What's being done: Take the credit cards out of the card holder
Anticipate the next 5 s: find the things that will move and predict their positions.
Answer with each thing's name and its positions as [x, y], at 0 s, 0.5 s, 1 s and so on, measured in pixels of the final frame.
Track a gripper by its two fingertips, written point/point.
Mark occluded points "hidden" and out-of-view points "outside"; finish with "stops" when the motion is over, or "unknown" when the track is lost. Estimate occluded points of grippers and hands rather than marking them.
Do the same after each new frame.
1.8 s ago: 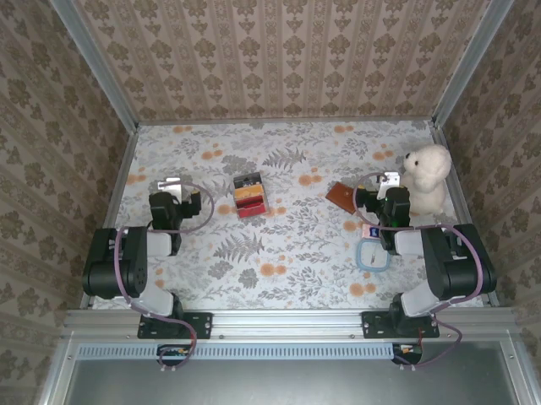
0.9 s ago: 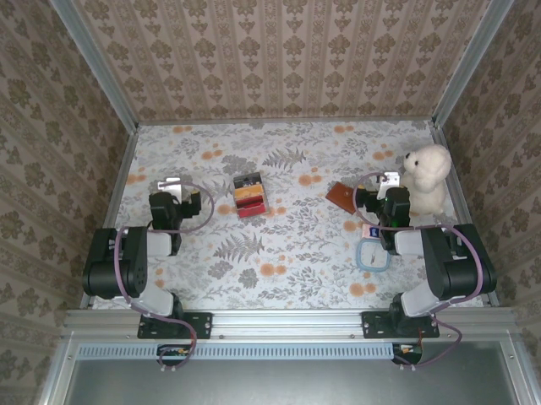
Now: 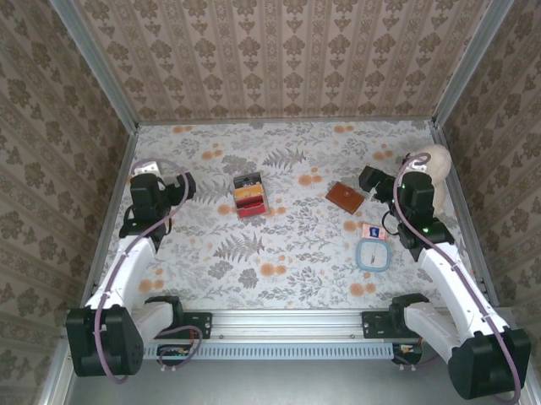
brown leather card holder: [345, 197] [345, 197] [345, 197] [345, 197] [345, 198] [318, 222] [306, 235] [286, 241] [281, 241] stops
robot's left gripper: [157, 187]/[185, 177] [211, 206]/[238, 206] [225, 218]/[245, 219] [234, 209]/[247, 208] [230, 208]/[249, 206] [217, 205]/[242, 200] [214, 215]/[240, 206] [237, 225]/[251, 216] [259, 236]/[267, 230] [264, 240]/[271, 235] [268, 238]/[273, 234]
robot's right gripper: [368, 170]/[395, 181] [331, 187]/[357, 196] [325, 189]/[352, 198] [325, 183]/[353, 190] [331, 184]/[357, 191] [305, 209]/[327, 212] [294, 223]/[318, 227] [275, 238]/[297, 242] [282, 235]/[295, 238] stops

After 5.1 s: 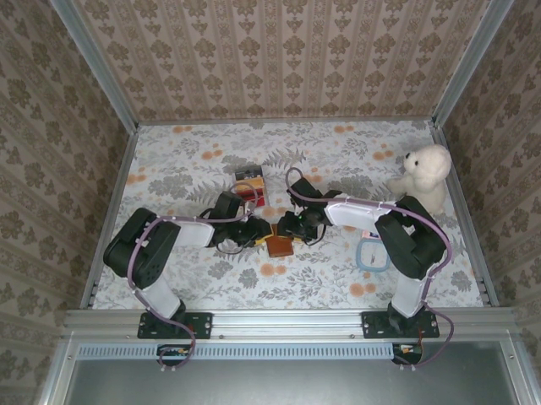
brown leather card holder: [279, 240] [279, 238] [276, 237] [276, 237] [276, 236] [275, 236] [272, 235] [271, 237] [268, 234] [269, 231] [273, 230]
robot's left gripper: [268, 238]/[273, 234] [269, 233]/[270, 231] [266, 231]/[267, 230] [266, 231]/[267, 230] [266, 231]/[267, 230] [265, 230]/[266, 230] [263, 231]/[264, 230] [255, 234]/[263, 230] [237, 222]/[259, 212] [222, 219]/[245, 207] [232, 223]/[250, 211]
robot's right gripper: [280, 235]/[292, 239] [288, 226]/[302, 228] [275, 232]/[285, 231] [273, 235]/[283, 234] [275, 235]/[283, 235] [284, 231]/[285, 231] [287, 230]/[296, 230] [286, 232]/[288, 232] [282, 219]/[283, 218] [275, 218]/[277, 218] [297, 220]/[298, 220]

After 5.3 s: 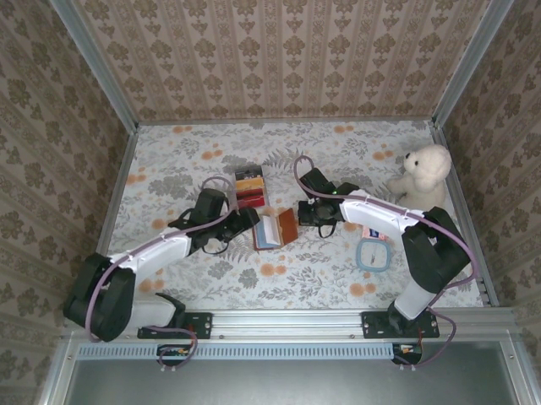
robot's left gripper: [242, 228]/[257, 219] [257, 228]/[266, 223] [260, 229]/[273, 223] [257, 233]/[274, 224] [260, 233]/[276, 224] [265, 229]/[278, 223] [272, 226]/[280, 222] [281, 230]/[289, 226] [278, 224]/[285, 220] [276, 226]/[280, 224] [277, 227]/[280, 226]
robot's right gripper: [306, 219]/[307, 219] [309, 222]/[310, 222] [309, 222]/[310, 222] [309, 224]/[311, 224] [309, 226]/[311, 226] [309, 226]/[311, 226] [308, 227]/[310, 227] [304, 226]/[306, 227] [306, 225]/[313, 225] [294, 216]/[303, 216] [291, 226]/[296, 226]

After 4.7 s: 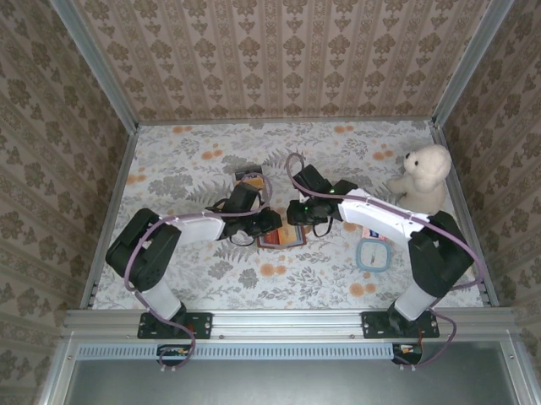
orange credit card: [287, 230] [287, 232] [286, 232] [285, 231] [282, 231] [273, 232] [256, 219] [258, 196] [258, 185] [261, 185] [251, 182]
robot's left gripper: [278, 226]/[281, 225] [274, 231]/[277, 230] [274, 230]/[279, 227] [275, 230]/[279, 228] [274, 230]/[274, 230] [266, 231]/[266, 231] [247, 216]/[247, 216] [249, 194]/[249, 194] [250, 185]/[250, 183] [254, 184]/[254, 184] [241, 179]/[241, 179]
robot's right gripper: [292, 219]/[299, 219] [292, 230]/[297, 230] [293, 231]/[296, 231] [292, 231]/[295, 231] [292, 231]/[295, 231] [293, 230]/[295, 230] [278, 210]/[289, 211] [261, 194]/[268, 198] [259, 188]/[260, 189] [258, 189]/[259, 191] [284, 185]/[297, 195]

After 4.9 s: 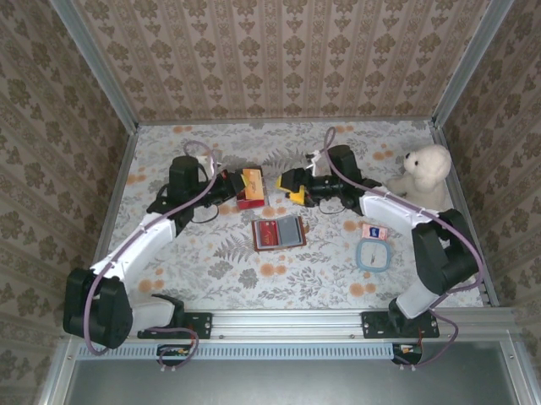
orange credit card: [253, 184] [243, 175] [245, 177] [247, 179] stops
robot's left gripper: [247, 181]/[247, 181] [238, 172]/[238, 172] [250, 173]/[250, 173] [251, 179]/[251, 179] [250, 180]/[250, 180] [252, 178]/[252, 178] [251, 180]/[251, 180] [248, 166]/[252, 180] [228, 155]/[252, 169] [220, 203]/[245, 201] [220, 217]/[242, 210]
robot's right gripper: [276, 185]/[286, 195] [305, 188]/[326, 194] [314, 190]/[336, 196] [315, 191]/[337, 198] [315, 193]/[337, 199] [315, 193]/[336, 200] [315, 193]/[336, 200] [314, 194]/[335, 201] [293, 207]/[310, 210] [272, 230]/[280, 232] [269, 230]/[277, 231]

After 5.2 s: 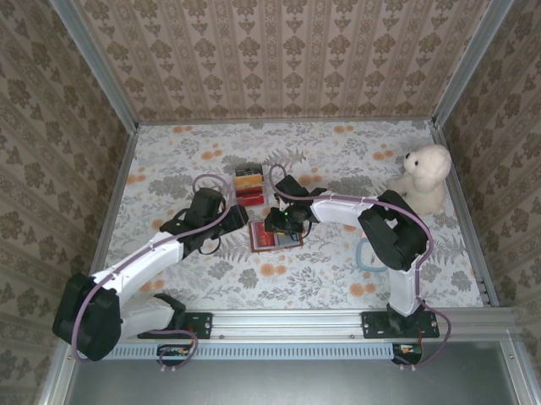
robot's left gripper: [227, 220]/[243, 214] [248, 231]/[255, 228] [253, 235]/[254, 234] [253, 236]/[253, 236] [254, 235]/[254, 235] [252, 237]/[255, 236] [252, 238]/[253, 237] [253, 238]/[254, 237] [254, 236]/[255, 236] stops

